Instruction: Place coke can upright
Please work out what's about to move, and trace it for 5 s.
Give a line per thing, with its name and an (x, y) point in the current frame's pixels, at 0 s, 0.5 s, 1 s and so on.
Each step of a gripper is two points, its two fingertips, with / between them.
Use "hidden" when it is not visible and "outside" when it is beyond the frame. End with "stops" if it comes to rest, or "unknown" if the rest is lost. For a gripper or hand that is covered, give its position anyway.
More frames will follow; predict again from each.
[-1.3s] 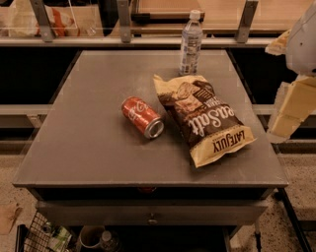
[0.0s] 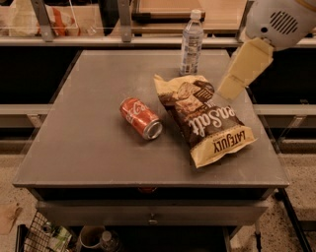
red coke can: (141, 118) (141, 118) (141, 118) (141, 118) (141, 118) (141, 118) (141, 118) (141, 118) (140, 117) (139, 114) (138, 112)
robot gripper: (222, 99)/(241, 38) (201, 102)/(226, 44) (181, 106)/(210, 49) (159, 113)/(194, 59) (135, 123)/(180, 72) (115, 128)/(169, 82) (107, 132)/(162, 91) (108, 132)/(163, 94) (113, 130)/(159, 97) (119, 126)/(153, 100) (125, 123)/(147, 102)

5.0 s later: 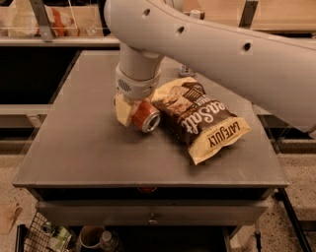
red coke can: (138, 112) (124, 95) (110, 79) (98, 69) (89, 73) (85, 82) (78, 94) (77, 108) (77, 117) (78, 123) (79, 126)
robot gripper: (125, 123)/(147, 102) (111, 105)/(130, 85) (97, 88)/(112, 68) (85, 78)/(97, 57) (77, 84)/(89, 60) (71, 92)/(85, 68) (63, 103)/(78, 80) (60, 117)/(79, 93) (60, 126)/(80, 102) (60, 132)/(82, 108) (61, 135)/(83, 111)

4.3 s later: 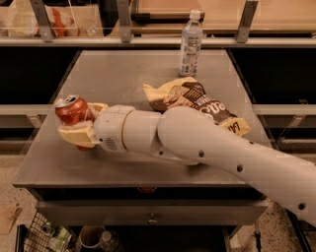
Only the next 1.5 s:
red coke can: (78, 122) (78, 125) (79, 128) (80, 129)
robot gripper: (60, 131)/(81, 107) (61, 134)/(83, 110) (61, 137)/(84, 113) (61, 139)/(85, 115)

